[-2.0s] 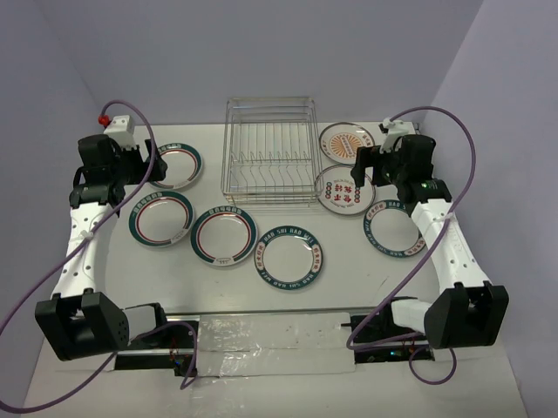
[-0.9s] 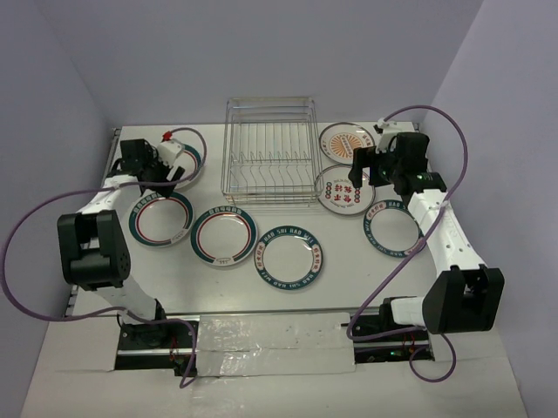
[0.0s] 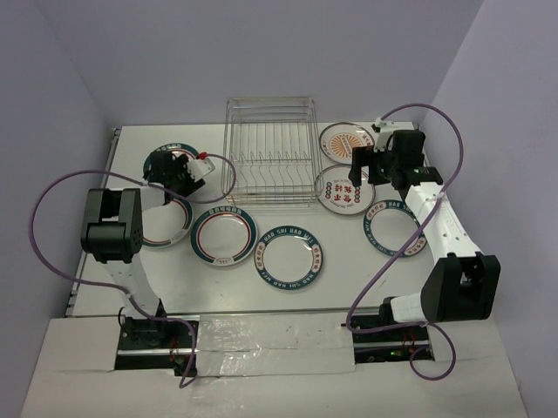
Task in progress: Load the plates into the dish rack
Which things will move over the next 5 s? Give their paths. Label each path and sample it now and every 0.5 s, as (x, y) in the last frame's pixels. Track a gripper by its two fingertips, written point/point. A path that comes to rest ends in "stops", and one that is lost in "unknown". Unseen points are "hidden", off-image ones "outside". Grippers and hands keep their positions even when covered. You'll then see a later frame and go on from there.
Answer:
green and red rimmed plate: (173, 166) (166, 159) (145, 125) (181, 122) (210, 143) (210, 146) (210, 148) (216, 155) (224, 160) stops
robot's left gripper: (180, 171)/(191, 186) (180, 175)/(180, 175) (162, 145)/(162, 145) (183, 125)/(183, 125) (194, 137)/(194, 137) (194, 139)/(194, 139) (196, 139)/(196, 139) (201, 142)/(201, 141) (191, 133)/(199, 128) (155, 181)/(175, 204) (163, 237)/(174, 263)

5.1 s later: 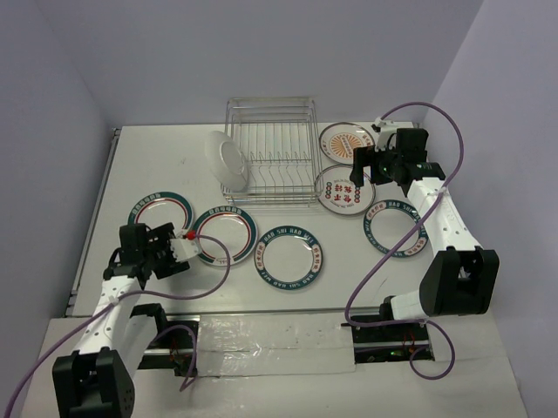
green and red rimmed plate: (160, 219) (159, 217) (159, 183) (181, 139) (230, 150) (231, 150) (231, 154) (232, 160) stops
robot's left gripper: (164, 236)/(174, 261) (168, 239)/(170, 245) (163, 218)/(163, 218) (176, 140)/(176, 140) (218, 145)/(218, 145) (221, 142)/(221, 142) (222, 145)/(222, 145) (217, 146)/(224, 139) (154, 147)/(170, 148) (179, 221)/(189, 223) (176, 224)/(188, 230)
robot's right gripper: (351, 177)/(377, 172) (353, 176)/(380, 171) (353, 177)/(380, 170) (352, 174)/(379, 168) (352, 174)/(378, 168) (352, 173)/(379, 167) (352, 174)/(378, 168) (352, 174)/(379, 168) (352, 174)/(379, 168) (350, 175)/(377, 168) (339, 179)/(364, 170)

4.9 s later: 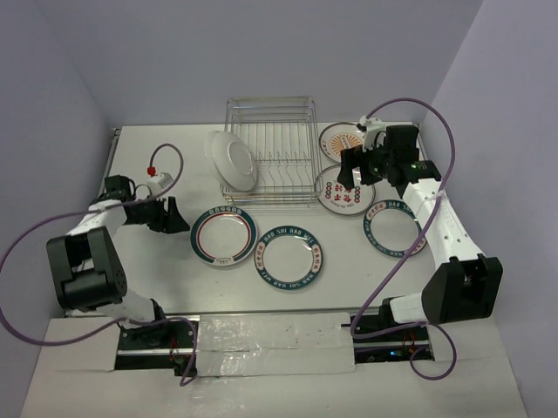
green and red rimmed plate: (224, 235) (224, 235) (224, 235) (224, 235) (221, 235) (225, 236) (246, 205) (247, 156) (243, 150) (242, 154) (241, 156)
robot's left gripper: (179, 224)/(190, 227) (181, 239)/(185, 263) (207, 252)/(203, 272) (215, 253)/(213, 261) (209, 264)/(209, 264) (207, 262)/(207, 262) (228, 216)/(228, 216) (236, 151)/(236, 151) (234, 140)/(234, 140) (231, 138)/(231, 138) (232, 144)/(232, 144)
robot's right gripper: (339, 179)/(364, 169) (340, 181)/(366, 172) (341, 183)/(367, 174) (342, 182)/(369, 173) (342, 182)/(369, 173) (342, 181)/(368, 172) (340, 181)/(366, 171) (339, 180)/(365, 171) (337, 186)/(362, 177) (333, 198)/(357, 190) (329, 206)/(352, 198)

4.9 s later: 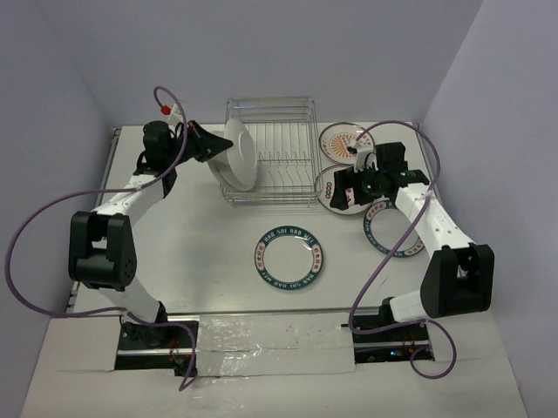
plate with lettered green rim: (289, 258) (289, 258) (289, 258) (289, 258) (293, 254) (295, 226) (295, 195) (286, 205) (296, 187) (273, 163) (248, 145)
robot's left gripper: (231, 142)/(231, 142) (228, 143)/(236, 137) (200, 108)/(221, 107) (188, 109)/(212, 113) (185, 117)/(210, 122) (225, 159)/(244, 189) (262, 227)/(255, 256) (274, 224)/(267, 239) (281, 214)/(281, 214) (245, 129)/(245, 129) (244, 134)/(244, 134)
robot's right gripper: (330, 204)/(353, 197) (323, 218)/(342, 212) (311, 237)/(326, 233) (307, 249)/(317, 246) (313, 245)/(313, 245) (336, 207)/(336, 207) (328, 191)/(328, 191) (318, 201)/(318, 201) (319, 183)/(334, 186) (354, 147)/(370, 154) (357, 149)/(375, 156)

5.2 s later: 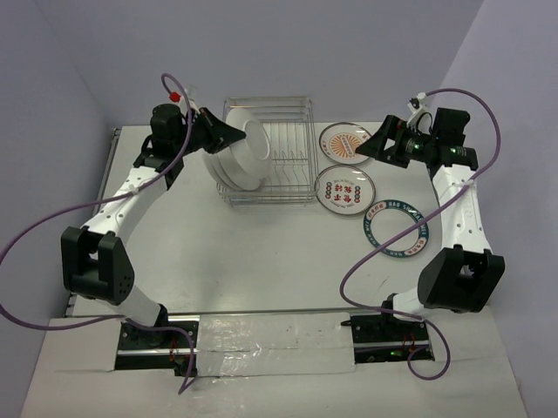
plate with lettered green rim: (248, 145) (242, 141) (245, 149) (247, 162) stops
orange sunburst plate: (347, 143) (347, 143) (347, 143) (347, 143) (347, 143) (347, 142) (346, 140) (343, 134) (340, 129) (311, 142) (304, 144)
robot's left gripper: (244, 134)/(244, 133) (240, 133)/(240, 133) (242, 140)/(243, 139) (227, 132)/(245, 124) (200, 89)/(226, 88) (193, 98)/(221, 98) (194, 103)/(221, 102) (211, 88)/(238, 106) (293, 168)/(295, 203) (303, 161)/(303, 188) (300, 174)/(300, 174)
robot's right gripper: (357, 149)/(376, 156) (356, 152)/(375, 158) (357, 153)/(376, 160) (368, 143)/(389, 155) (374, 146)/(386, 156) (369, 151)/(374, 157) (371, 151)/(371, 151) (397, 120)/(397, 120) (377, 130)/(377, 130) (348, 142)/(348, 142) (337, 139)/(349, 152)

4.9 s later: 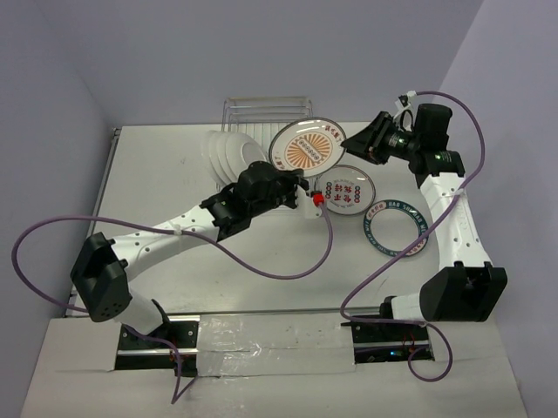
orange sunburst plate: (308, 147) (285, 125) (266, 140) (259, 141) (256, 146) (257, 154) (258, 160) stops
white plate with red characters: (345, 190) (345, 190) (345, 190) (345, 190) (345, 190) (345, 190) (345, 190) (345, 190) (345, 190) (340, 188) (360, 172)
robot's left gripper: (302, 172)/(302, 172) (285, 143)/(285, 143) (263, 130)/(263, 130) (255, 127)/(255, 127) (255, 136)/(255, 136) (254, 143)/(257, 141) (233, 124)/(253, 117) (215, 90)/(242, 98) (239, 114)/(263, 130) (236, 110)/(261, 126) (233, 106)/(260, 124)
robot's right gripper: (341, 142)/(347, 148) (364, 125)/(382, 136) (369, 130)/(390, 138) (368, 136)/(390, 144) (368, 138)/(389, 146) (366, 142)/(386, 151) (368, 153)/(390, 159) (370, 178)/(384, 179) (365, 184)/(373, 186) (362, 186)/(362, 186) (397, 171)/(397, 171)

